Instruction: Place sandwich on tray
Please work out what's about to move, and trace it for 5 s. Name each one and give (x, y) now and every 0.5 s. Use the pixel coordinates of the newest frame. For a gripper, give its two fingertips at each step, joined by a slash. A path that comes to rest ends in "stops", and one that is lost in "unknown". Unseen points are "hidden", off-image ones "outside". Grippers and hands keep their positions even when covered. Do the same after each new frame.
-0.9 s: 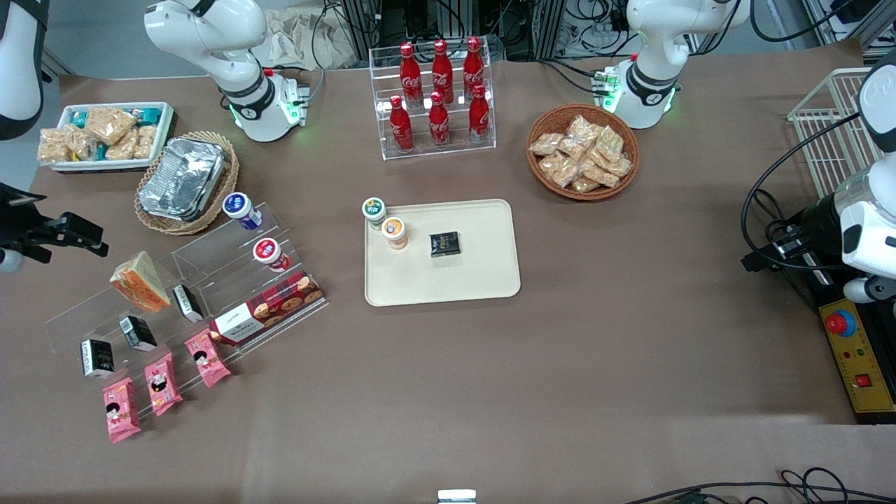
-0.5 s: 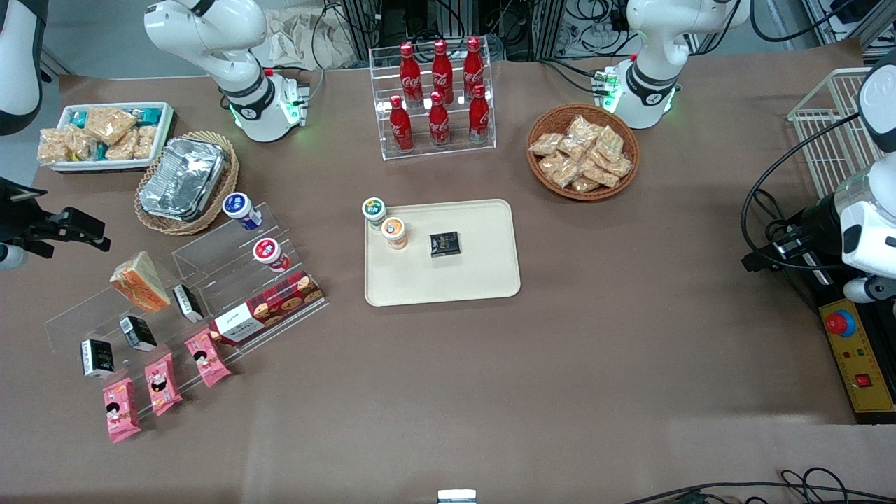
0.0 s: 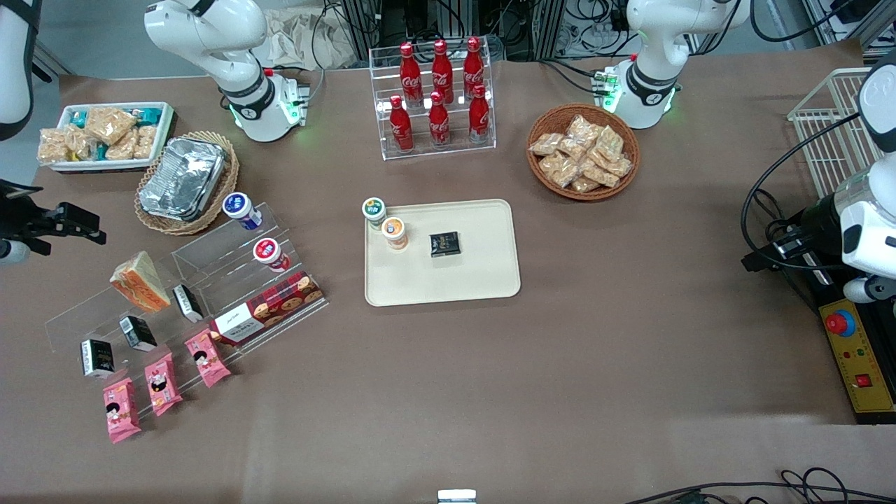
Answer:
wrapped triangular sandwich: (140, 283) (140, 283) (140, 283) (140, 283) (140, 283) (133, 283) (150, 260) (258, 239) (362, 237) (424, 261) (438, 269)
gripper: (54, 249)/(104, 240) (60, 255)/(107, 241) (78, 268)/(122, 254) (101, 276)/(143, 263) (120, 283)/(149, 272) (120, 283)/(137, 276) (124, 256)/(133, 251) (248, 230)/(254, 223) (351, 239)/(354, 231) (417, 262)/(418, 255) (439, 271)/(439, 265)

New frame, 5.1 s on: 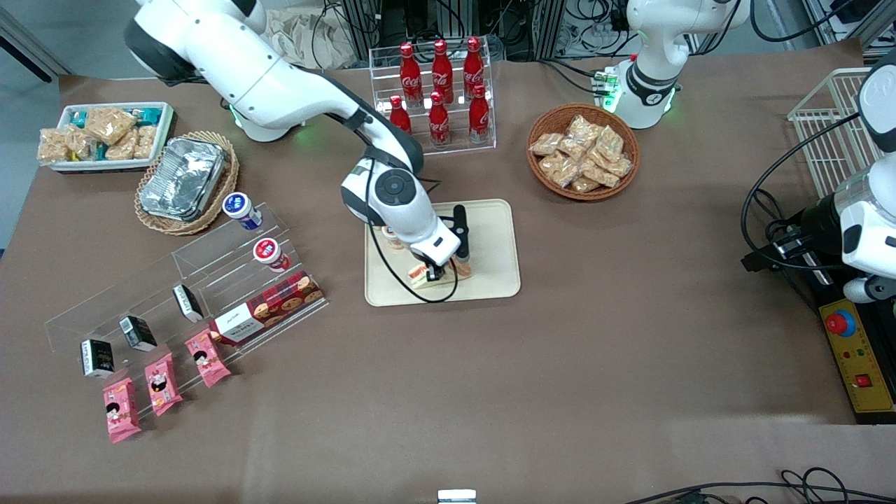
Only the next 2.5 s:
gripper: (440, 273)/(440, 266) (443, 287)/(445, 263) (406, 271)/(425, 239) (270, 254)/(313, 228) (147, 236)/(203, 221) (63, 212)/(118, 207)

